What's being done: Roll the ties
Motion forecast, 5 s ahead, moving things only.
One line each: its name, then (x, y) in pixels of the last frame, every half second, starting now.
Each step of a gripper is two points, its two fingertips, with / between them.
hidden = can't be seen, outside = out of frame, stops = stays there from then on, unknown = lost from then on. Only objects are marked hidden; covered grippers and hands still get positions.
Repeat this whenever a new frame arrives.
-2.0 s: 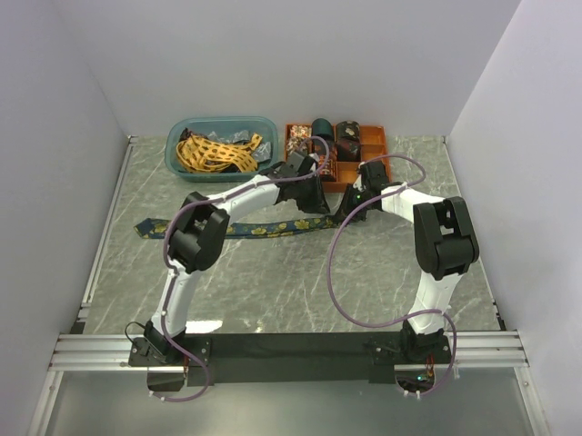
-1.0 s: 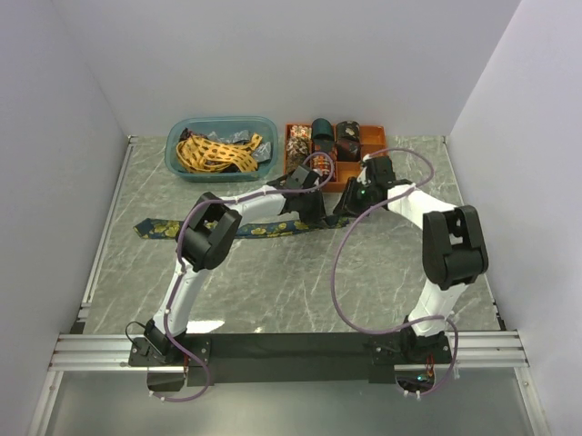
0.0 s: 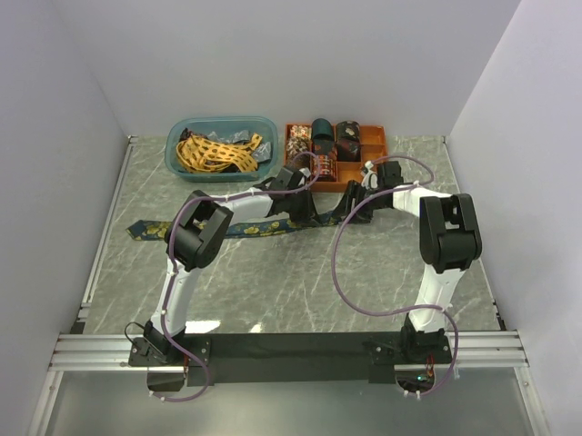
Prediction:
blue tie with yellow flowers: (236, 230) (234, 230) (233, 229) (233, 228) (243, 232) (256, 237) (255, 237) (254, 238) stops
robot's left gripper: (319, 224)/(320, 223) (318, 224)/(319, 224) (315, 223)/(316, 222) (287, 214)/(299, 209) (269, 225)/(275, 223) (258, 233)/(268, 231) (247, 236)/(258, 234) stops
robot's right gripper: (332, 215)/(343, 221) (323, 215)/(333, 219) (326, 222)/(328, 223) (328, 226)/(328, 226) (335, 231)/(335, 231) (354, 220)/(354, 220) (361, 213)/(361, 213) (358, 210)/(358, 210) (346, 215)/(346, 215) (335, 224)/(335, 224) (329, 228)/(337, 223)

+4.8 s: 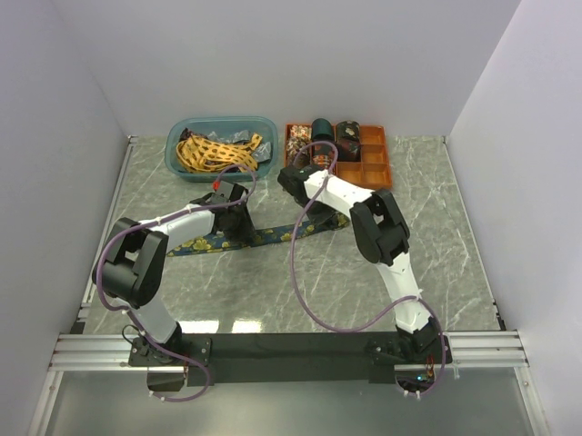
robot's left gripper: (245, 240)/(255, 236) (246, 236)/(257, 231) (255, 225)/(267, 220) (272, 215)/(284, 212) (285, 213)/(296, 210) (298, 211)/(308, 209) (317, 213)/(320, 212) (318, 221)/(321, 220) stops
robot's right gripper: (331, 227)/(336, 224) (325, 226)/(335, 222) (322, 217)/(332, 216) (318, 218)/(329, 219) (318, 213)/(326, 214) (324, 216)/(324, 216) (322, 217)/(322, 217) (321, 216)/(321, 216) (329, 204)/(330, 205) (335, 205)/(346, 209) (327, 211)/(336, 216)

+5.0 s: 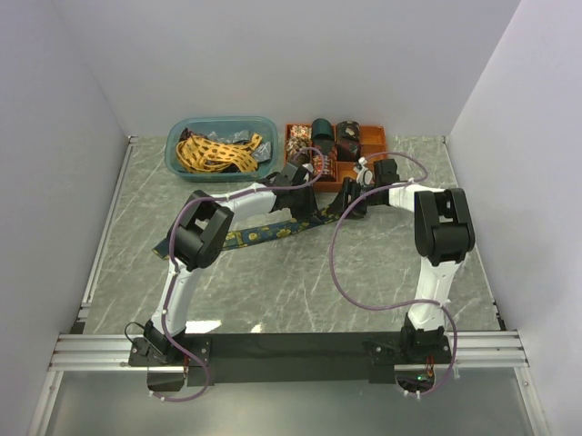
blue tie with yellow flowers: (249, 237) (248, 237) (254, 235) (264, 232) (261, 232) (259, 232) (256, 233) (252, 233) (247, 234) stops
robot's left gripper: (319, 220)/(321, 220) (317, 220)/(320, 220) (292, 221)/(307, 217) (246, 220)/(265, 213) (217, 224)/(235, 216) (211, 224)/(228, 215) (212, 223)/(229, 215) (215, 224)/(233, 215) (217, 225)/(236, 216) (218, 225)/(237, 217) (223, 225)/(243, 218)
robot's right gripper: (326, 212)/(335, 216) (324, 214)/(327, 215) (330, 216)/(331, 217) (345, 215)/(347, 214) (340, 212)/(342, 211) (330, 220)/(332, 218) (319, 225)/(328, 219) (312, 227)/(322, 220) (304, 227)/(316, 221) (298, 225)/(312, 219) (297, 226)/(309, 223)

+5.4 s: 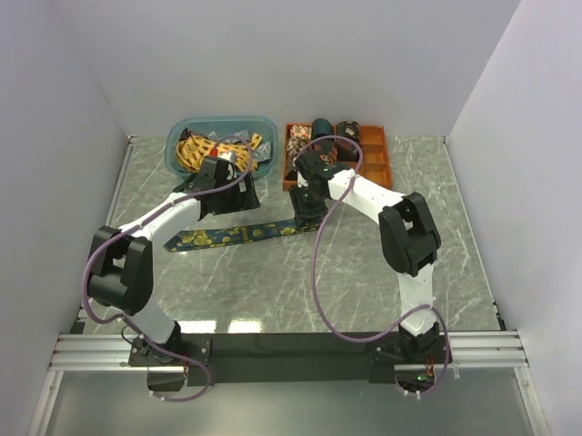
robot's left gripper: (234, 209)/(259, 205) (245, 192)/(270, 195) (292, 191)/(311, 210) (303, 206)/(316, 228) (309, 214)/(319, 234) (314, 219)/(318, 227) (312, 215)/(321, 234) (295, 181)/(311, 189) (298, 216)/(304, 217) (301, 222)/(306, 223) (298, 222)/(304, 223)
robot's right gripper: (297, 223)/(309, 221) (303, 214)/(315, 212) (340, 204)/(365, 210) (359, 214)/(383, 225) (357, 217)/(379, 228) (355, 220)/(376, 231) (350, 221)/(370, 232) (337, 202)/(352, 212) (320, 208)/(334, 217) (315, 211)/(327, 219) (306, 214)/(316, 221)

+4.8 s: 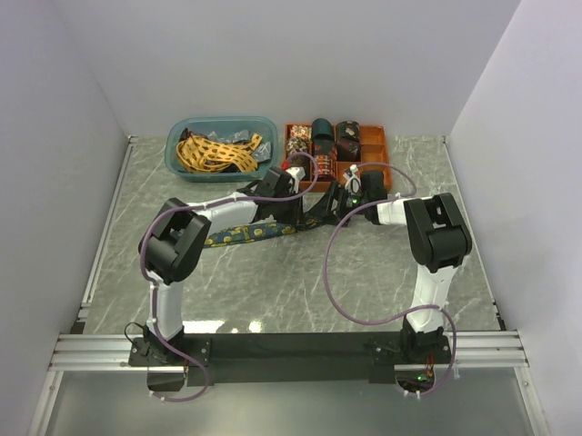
blue tie with yellow flowers: (245, 233) (245, 233) (249, 233) (273, 226) stops
robot's left gripper: (300, 222)/(305, 222) (299, 222)/(305, 223) (274, 215)/(294, 215) (217, 214)/(243, 207) (207, 220)/(233, 212) (206, 220)/(232, 212) (208, 220)/(233, 212) (228, 203)/(253, 197) (300, 202)/(315, 202) (306, 217)/(316, 218) (307, 219)/(314, 219)
robot's right gripper: (309, 213)/(320, 220) (306, 218)/(311, 221) (312, 219)/(315, 220) (342, 211)/(346, 211) (333, 213)/(337, 211) (321, 221)/(326, 217) (312, 227)/(324, 217) (306, 215)/(324, 207) (334, 215)/(354, 222) (327, 206)/(341, 216) (321, 211)/(332, 219)

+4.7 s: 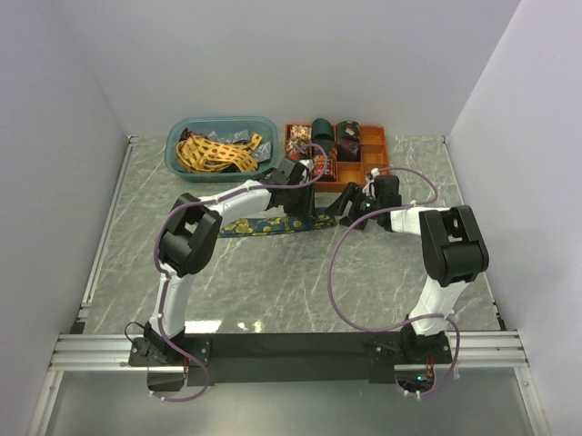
blue tie with yellow flowers: (272, 224) (272, 224) (281, 223) (290, 221) (299, 218) (292, 220) (291, 220) (292, 220) (296, 219) stops
robot's left gripper: (307, 217)/(316, 217) (306, 220)/(312, 220) (306, 222)/(313, 221) (265, 210)/(289, 203) (217, 224)/(243, 215) (212, 222)/(239, 213) (213, 222)/(239, 213) (218, 223)/(244, 214) (265, 197)/(288, 192) (317, 201)/(329, 201) (316, 212)/(324, 212)
robot's right gripper: (326, 211)/(339, 220) (320, 212)/(330, 220) (321, 219)/(323, 220) (337, 210)/(341, 211) (346, 208)/(351, 206) (326, 213)/(329, 210) (319, 219)/(327, 212) (307, 221)/(323, 212) (325, 197)/(348, 199) (342, 203)/(357, 213) (336, 205)/(350, 215)

